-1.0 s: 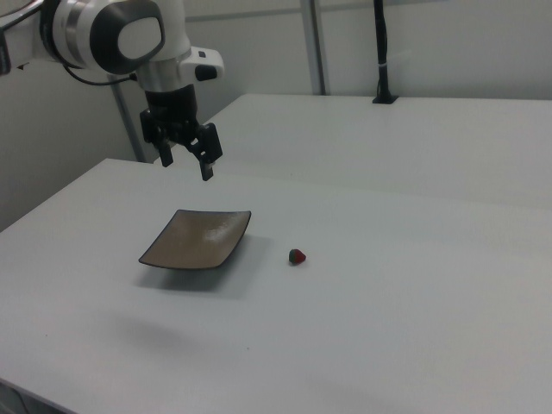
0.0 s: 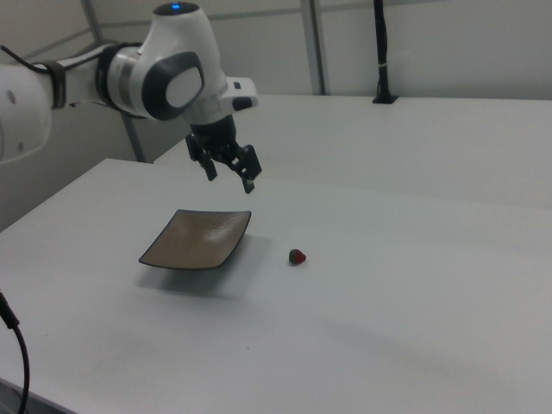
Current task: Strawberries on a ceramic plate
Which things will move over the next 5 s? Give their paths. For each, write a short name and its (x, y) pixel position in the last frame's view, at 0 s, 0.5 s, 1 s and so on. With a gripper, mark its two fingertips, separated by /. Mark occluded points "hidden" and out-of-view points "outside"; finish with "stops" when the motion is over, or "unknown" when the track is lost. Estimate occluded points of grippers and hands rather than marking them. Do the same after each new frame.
small red strawberry: (297, 257) (297, 257) (297, 257) (297, 257) (297, 257) (286, 250) (267, 237) (247, 224) (210, 222) (202, 228) (202, 236)
gripper: (249, 190)/(215, 179) (278, 210)/(246, 199) (296, 235)/(265, 224) (307, 253)/(276, 242) (314, 269)/(284, 260) (307, 264)/(296, 261) (302, 256)/(291, 253) (260, 231)/(247, 229) (216, 231)/(203, 230) (209, 228)/(196, 227) (208, 239)/(196, 237)

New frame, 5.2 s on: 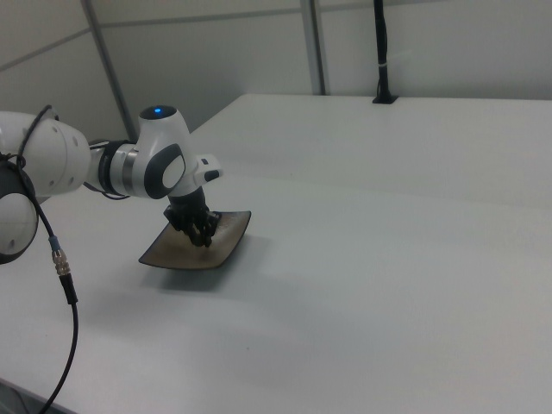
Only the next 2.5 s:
gripper: (208, 245)/(197, 243) (214, 243)/(187, 239) (204, 222)/(170, 216) (187, 174)/(149, 168) (185, 157)/(147, 148) (193, 161)/(155, 153)

